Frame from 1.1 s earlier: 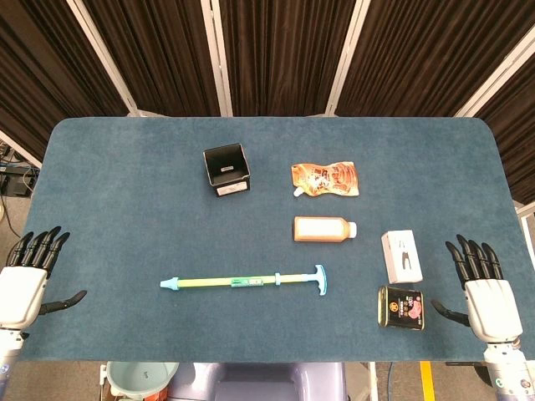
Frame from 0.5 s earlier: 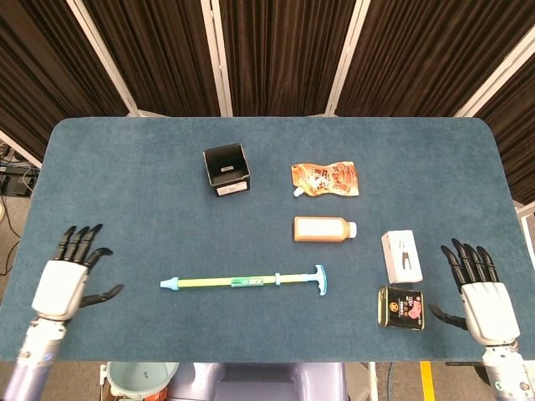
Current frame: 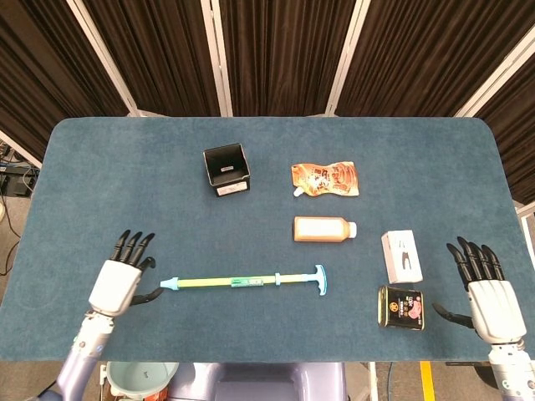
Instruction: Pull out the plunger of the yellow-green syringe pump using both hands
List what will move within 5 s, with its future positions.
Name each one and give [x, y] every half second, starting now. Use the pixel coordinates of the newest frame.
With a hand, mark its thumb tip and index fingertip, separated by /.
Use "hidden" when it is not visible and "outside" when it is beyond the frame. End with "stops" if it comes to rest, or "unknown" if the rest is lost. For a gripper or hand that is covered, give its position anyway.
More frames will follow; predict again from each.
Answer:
yellow-green syringe pump: [244, 282] [245, 280] [246, 277] [251, 276] [259, 282] [273, 297] [284, 310] [290, 316] [292, 318] [294, 314] [287, 310]
left robot hand: [162, 289]/[154, 267] [181, 290]/[175, 267] [196, 291]/[194, 269] [206, 297]/[201, 276] [215, 304]/[210, 283] [220, 317]/[214, 296] [227, 324]/[222, 303] [230, 328]/[226, 307] [230, 327]/[225, 307] [217, 327]/[211, 305] [200, 327]/[192, 306]
right robot hand: [433, 304]/[447, 244] [437, 301]/[453, 241] [440, 298]/[456, 239] [429, 306]/[436, 247] [412, 322]/[401, 263] [391, 324]/[376, 272] [367, 324]/[363, 277] [363, 328]/[361, 287] [363, 324]/[371, 304] [376, 317]/[382, 295] [392, 304]/[401, 282]

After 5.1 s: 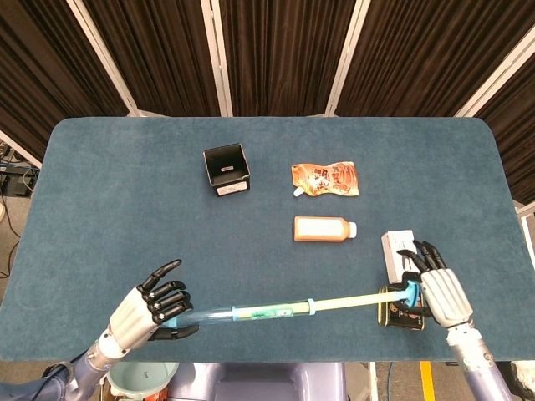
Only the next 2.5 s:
yellow-green syringe pump: [286, 310] [295, 301] [308, 294] [316, 288] [321, 280] [309, 279]
left robot hand: [198, 327]/[190, 307] [182, 331]/[173, 310] [175, 334]/[166, 313] [172, 324]/[169, 302] [166, 304]/[171, 276] [139, 281]/[139, 238]
right robot hand: [395, 302]/[404, 281] [423, 278]/[437, 261] [443, 256]/[462, 246] [446, 258]/[462, 236] [440, 274]/[447, 227] [422, 289]/[433, 233]

